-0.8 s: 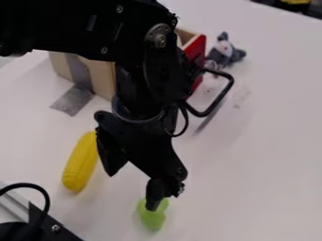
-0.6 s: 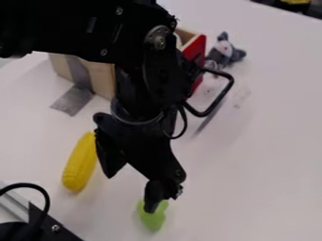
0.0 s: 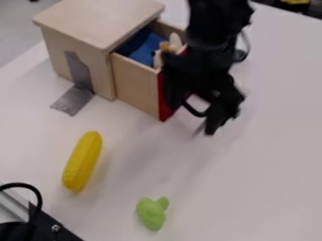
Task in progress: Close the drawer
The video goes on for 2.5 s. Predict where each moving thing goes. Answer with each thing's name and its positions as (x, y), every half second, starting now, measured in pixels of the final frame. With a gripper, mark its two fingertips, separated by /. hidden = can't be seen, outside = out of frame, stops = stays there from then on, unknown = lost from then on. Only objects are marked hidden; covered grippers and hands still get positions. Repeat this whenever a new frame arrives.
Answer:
wooden drawer with red front: (162, 70) (162, 70) (162, 70) (156, 68) (133, 59) (122, 55)
black robot gripper: (172, 108)/(209, 134) (193, 97)/(226, 120) (203, 97)/(230, 114) (193, 109)/(209, 118) (170, 104)/(179, 108) (158, 100)/(166, 105)

